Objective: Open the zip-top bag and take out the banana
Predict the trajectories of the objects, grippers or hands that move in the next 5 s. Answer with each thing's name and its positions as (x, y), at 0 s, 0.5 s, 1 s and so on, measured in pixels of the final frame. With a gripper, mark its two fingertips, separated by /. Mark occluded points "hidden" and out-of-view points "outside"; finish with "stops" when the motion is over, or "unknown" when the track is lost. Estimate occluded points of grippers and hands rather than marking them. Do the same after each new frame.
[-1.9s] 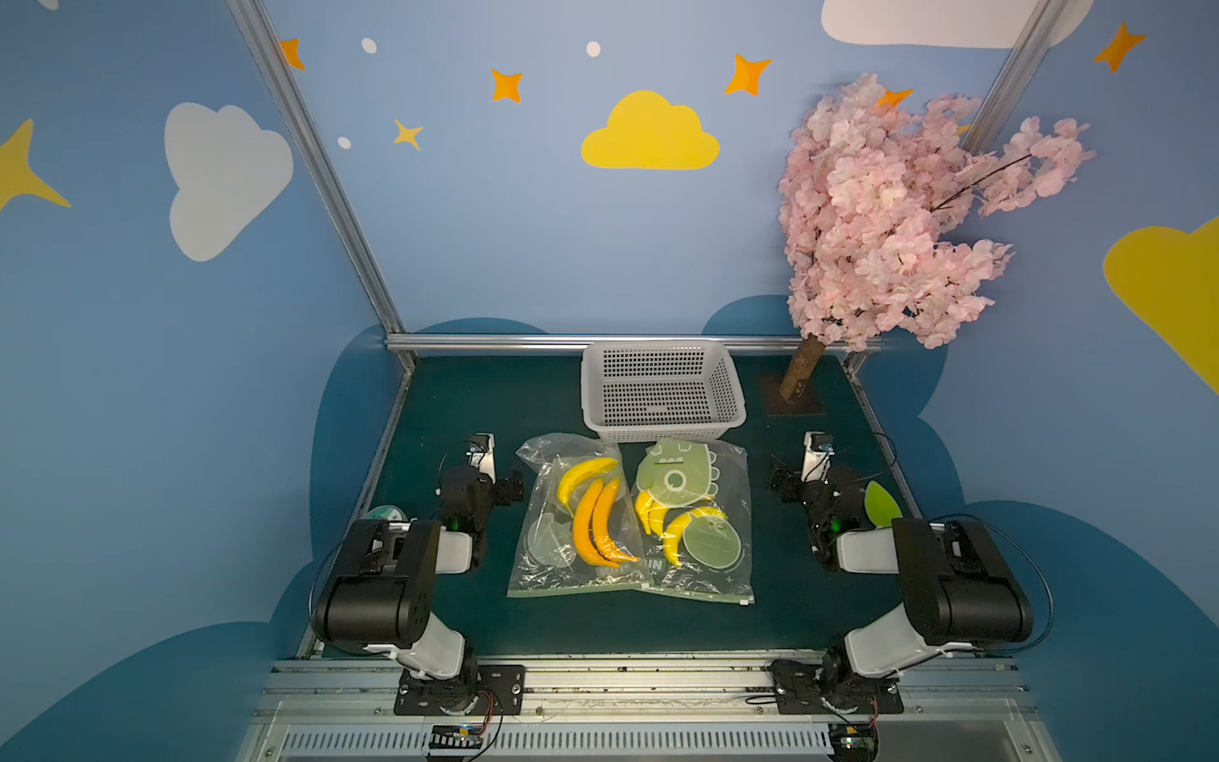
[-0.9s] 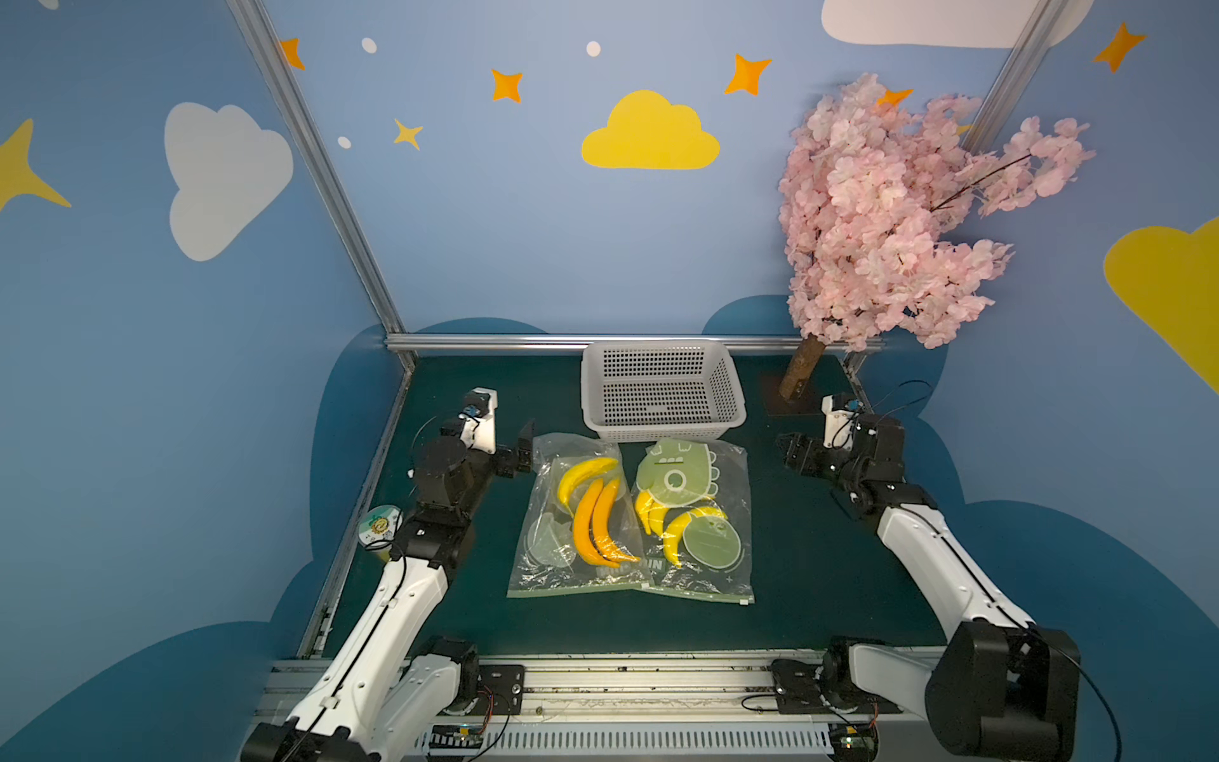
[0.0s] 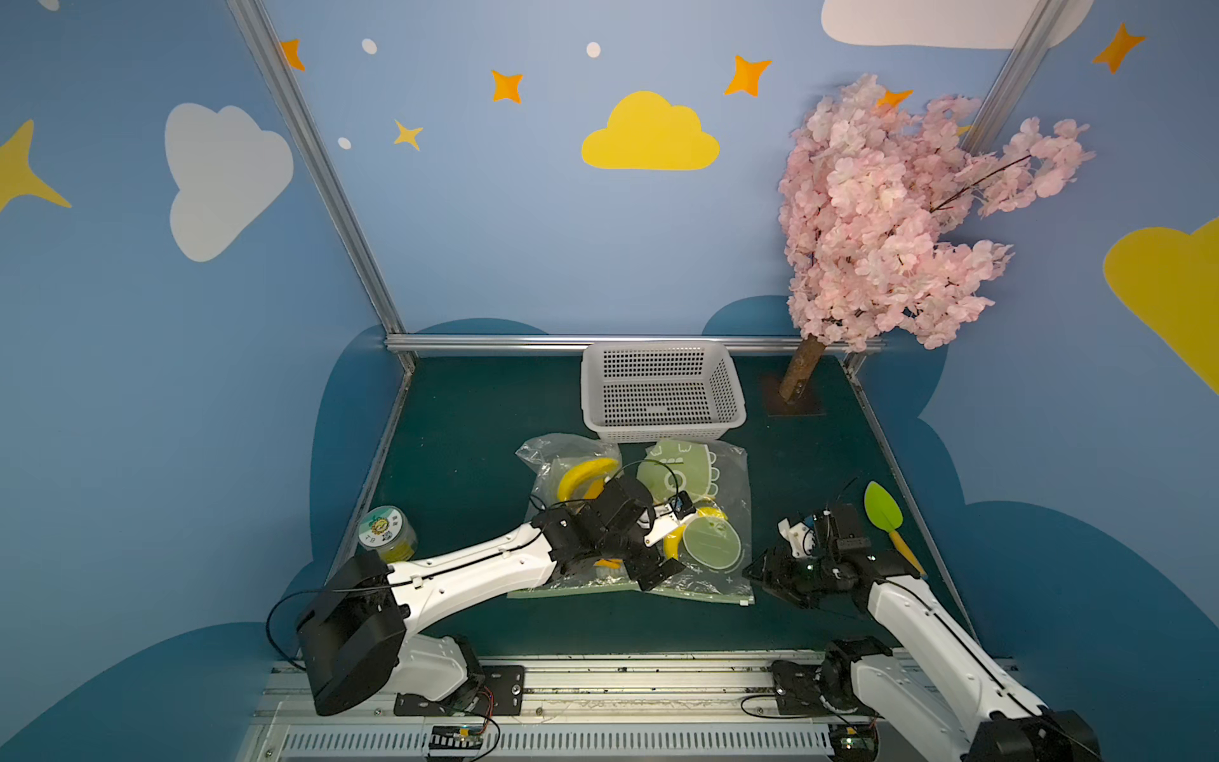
robot's left gripper: (660, 519)/(681, 564) (669, 526)/(688, 569) (669, 528)/(688, 571) (684, 545)/(696, 594) (705, 553)/(711, 603) (715, 556)/(720, 592) (716, 558)/(719, 579) (719, 563)/(720, 569) (712, 546)/(713, 548) (711, 535)/(712, 536) (713, 535)/(714, 536)
robot's right gripper: (745, 573)/(764, 586) (740, 574)/(756, 584) (735, 586)/(735, 586) (731, 563)/(731, 563) (734, 563)/(734, 563) (735, 564)/(735, 564) (735, 561)/(735, 561) (738, 560)/(738, 560) (747, 530)/(760, 548) (743, 518)/(757, 514) (733, 502)/(743, 493)

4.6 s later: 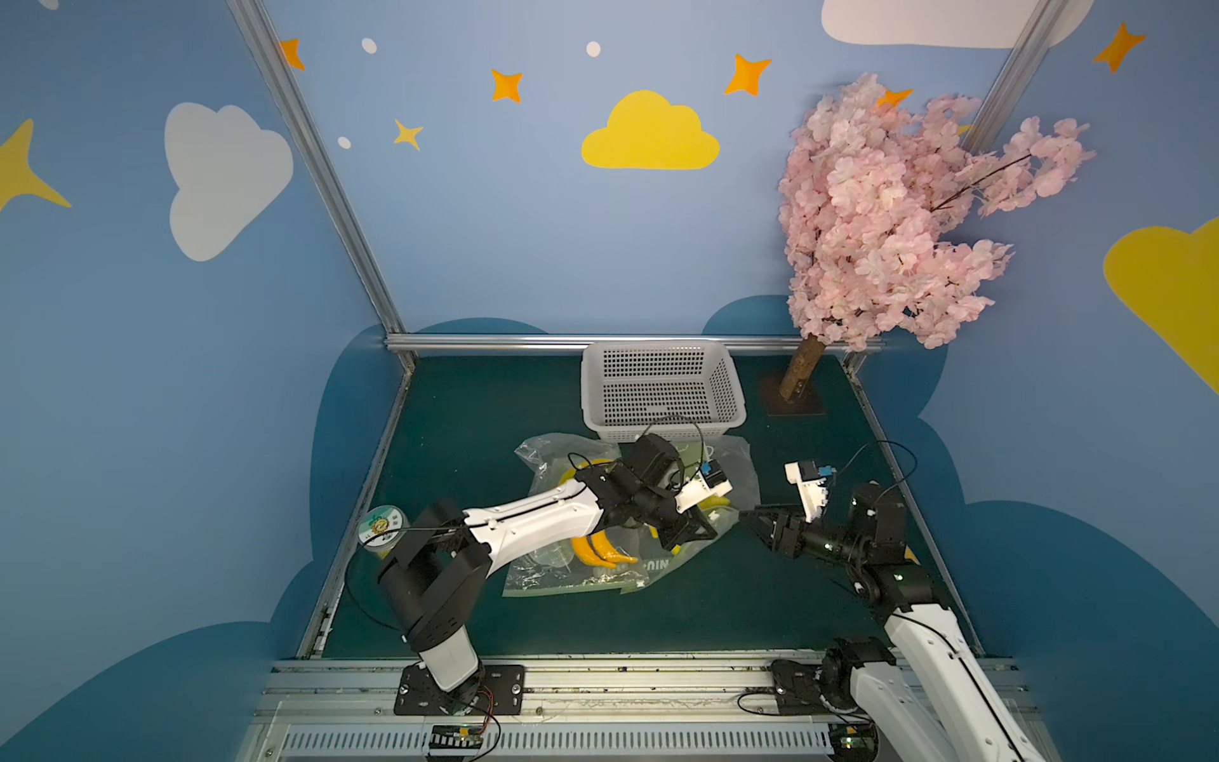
robot's left gripper: (714, 532)/(714, 534) (712, 536)/(712, 537) (711, 529)/(711, 530) (711, 531)/(711, 531) (710, 529)/(710, 530) (709, 528)/(709, 529) (708, 524)/(709, 528) (709, 506)/(714, 518) (705, 508)/(710, 516) stops
robot's right gripper: (741, 515)/(755, 510) (733, 497)/(743, 485) (720, 510)/(726, 498) (718, 510)/(722, 499) stops

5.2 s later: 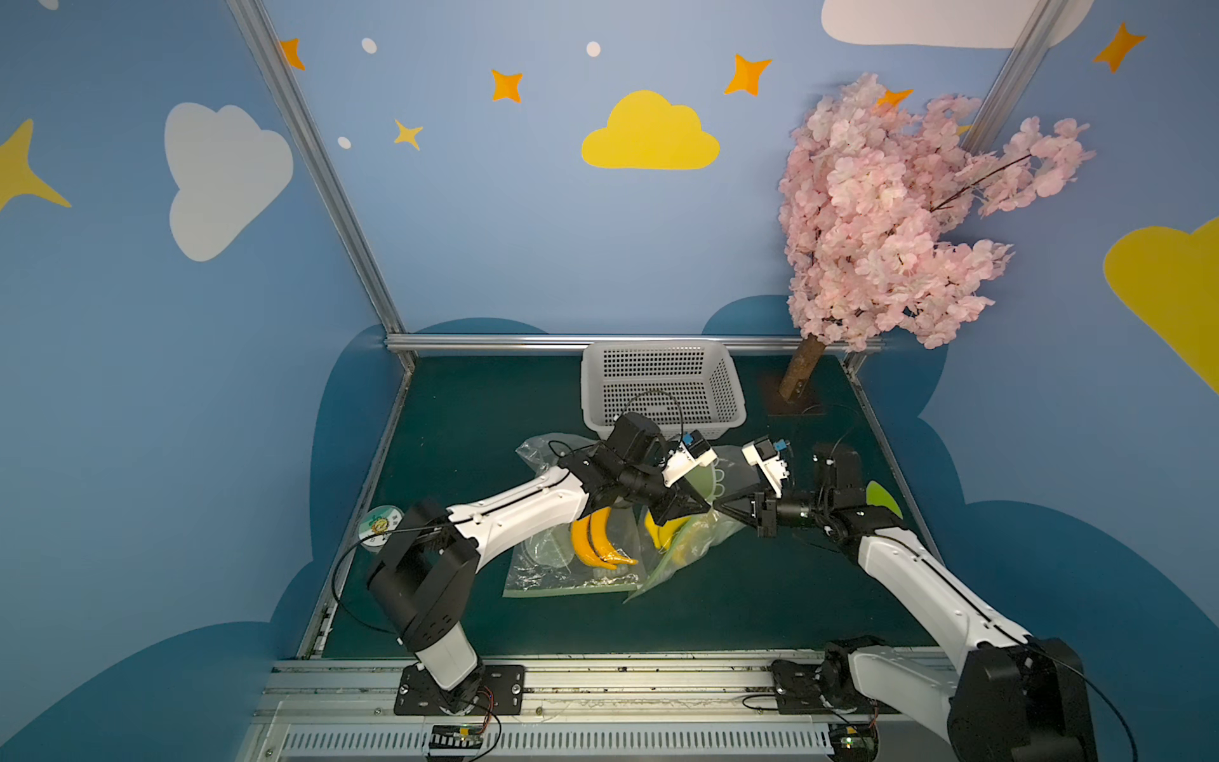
robot's left gripper: (706, 503)/(707, 506) (707, 504)/(708, 506) (709, 506)/(710, 508) (709, 513)/(710, 515) (703, 533)/(704, 535) (698, 538)/(700, 540) (686, 554)/(687, 556) (675, 564)/(676, 566) (665, 571)/(666, 573) stops
robot's right gripper: (715, 505)/(715, 505) (716, 504)/(716, 504) (719, 503)/(719, 503) (722, 504)/(722, 504) (729, 503)/(729, 503) (735, 501)/(735, 501) (746, 497)/(746, 497) (758, 492)/(758, 492) (767, 492)/(767, 492) stops

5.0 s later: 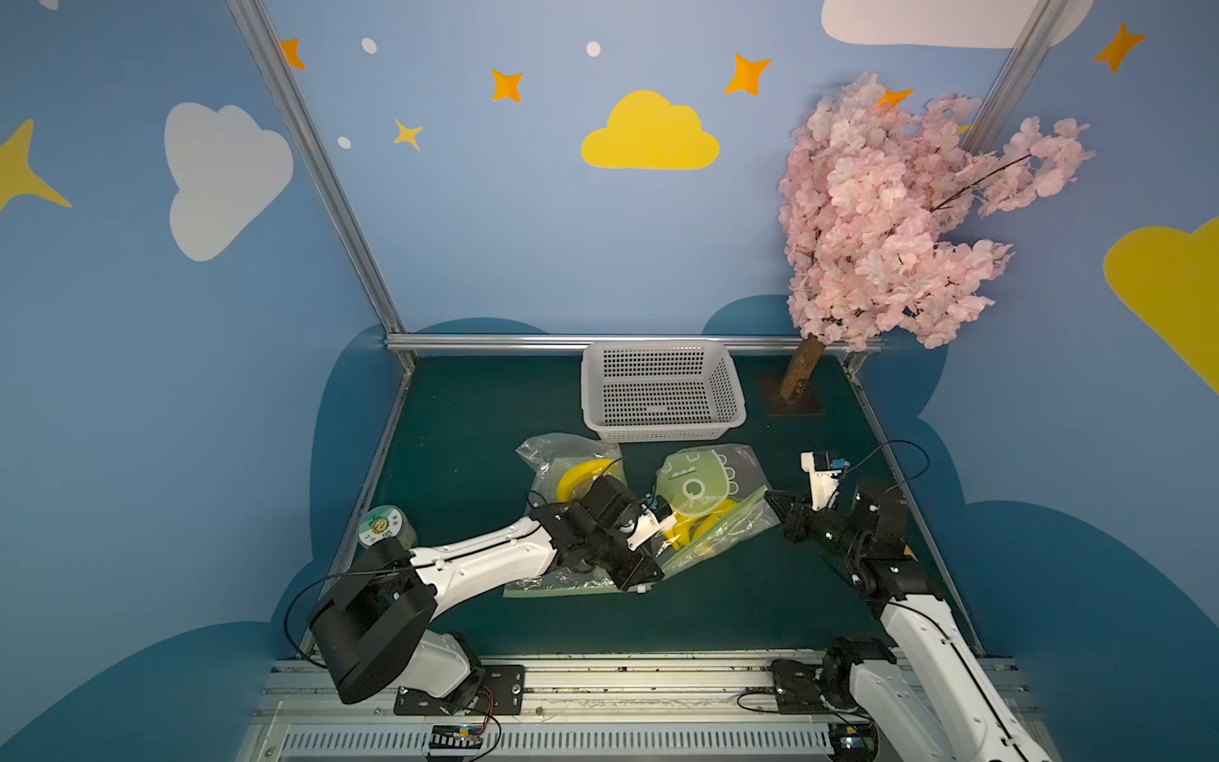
robot's left gripper: (659, 575)/(660, 577) (658, 573)/(661, 577) (674, 510)/(688, 526) (690, 525)/(700, 537) (695, 537)/(702, 547) (689, 546)/(696, 555) (688, 538)/(696, 547) (689, 541)/(696, 550) (688, 550)/(694, 558) (691, 568)/(691, 569) (698, 550)/(699, 550)
robot's right gripper: (769, 493)/(769, 493) (770, 494)/(770, 494) (771, 494)/(771, 494) (774, 493)/(774, 493) (775, 492)/(775, 492) (776, 493)/(776, 493) (776, 493)/(776, 493) (776, 494)/(776, 494) (776, 493)/(776, 493) (777, 495)/(777, 495) (782, 499)/(794, 501)

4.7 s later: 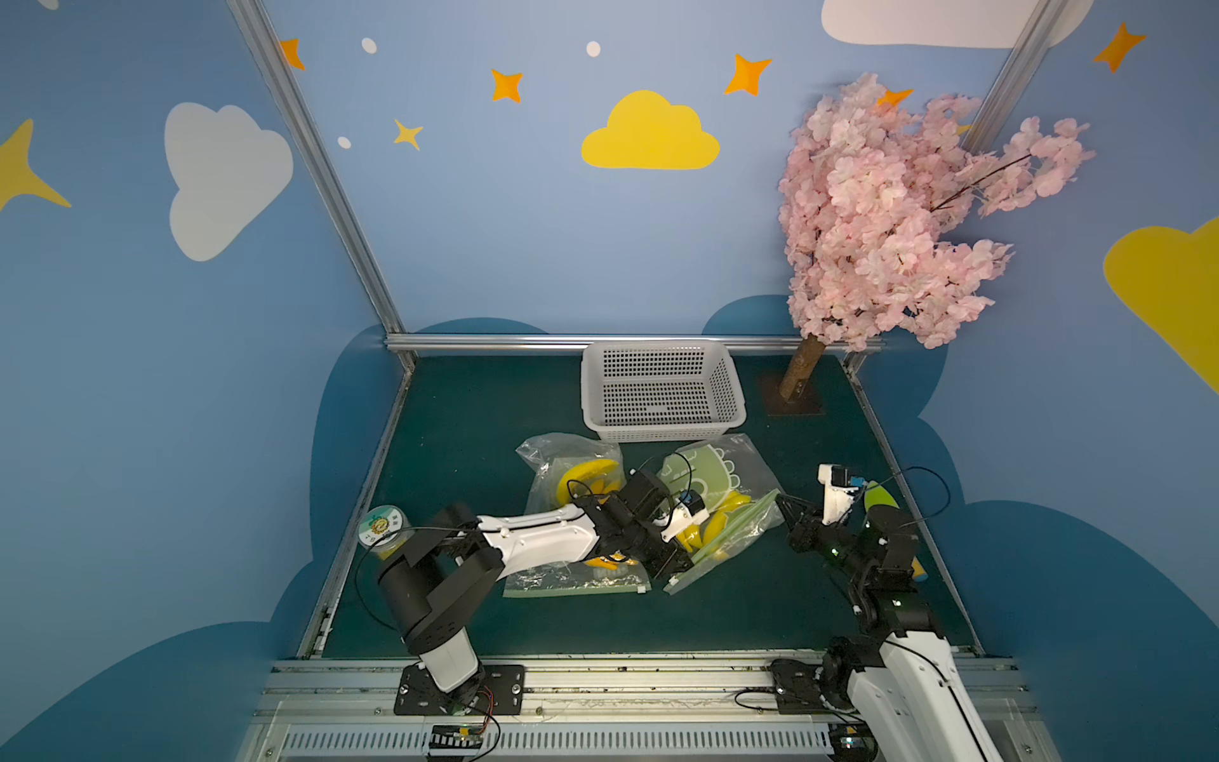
robot's left gripper: (691, 567)/(691, 567) (702, 538)/(703, 538) (707, 538)/(707, 538) (705, 542)/(706, 542) (707, 542)/(707, 542) (710, 540)/(710, 540) (723, 550)/(723, 550) (717, 547)/(717, 547) (709, 543)/(709, 543) (710, 548)/(710, 548) (706, 556)/(706, 556)
robot's right gripper: (780, 497)/(780, 497) (774, 510)/(787, 511) (744, 522)/(752, 524) (735, 523)/(742, 525) (733, 527)/(740, 528) (739, 543)/(745, 545) (733, 546)/(742, 547) (728, 551)/(738, 552) (724, 564)/(735, 563) (722, 558)/(740, 553) (714, 553)/(732, 548)

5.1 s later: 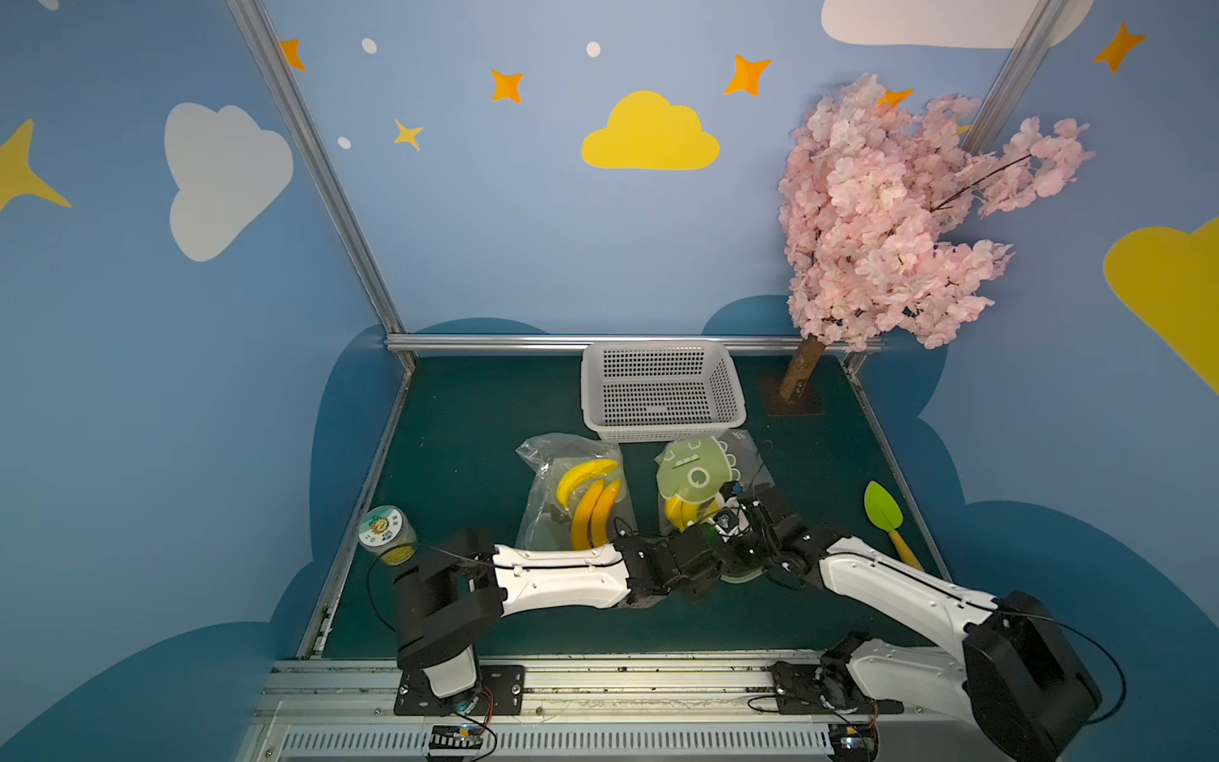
zip-top bag with green cartoon print: (716, 501) (713, 502) (710, 503) (709, 502) (710, 501) (709, 503) (707, 503) (707, 503) (715, 502) (743, 498) (773, 505)
curved yellow banana: (707, 518) (703, 518) (700, 518) (699, 518) (699, 518) (699, 518) (698, 518) (697, 520) (701, 541) (710, 556) (717, 561)
small yellow banana: (680, 512) (678, 510) (676, 509) (675, 508) (674, 507) (674, 507) (673, 507) (672, 507) (677, 505) (698, 505) (722, 507)
robot's left gripper: (706, 555)/(706, 555) (696, 552)/(696, 553) (693, 551)/(693, 552) (685, 548)/(685, 548) (684, 549)/(684, 549) (684, 549)/(684, 549) (684, 549)/(684, 549) (683, 548)/(683, 548) (679, 541)/(680, 541) (682, 529)/(683, 529) (697, 524)/(697, 524)
robot's right gripper: (710, 550)/(728, 545) (708, 555)/(720, 551) (708, 552)/(713, 551) (709, 554)/(709, 554) (708, 557)/(716, 555) (700, 556)/(713, 553) (694, 549)/(704, 546) (696, 546)/(696, 546) (705, 576)/(705, 576) (707, 594)/(707, 594) (706, 591)/(706, 591)

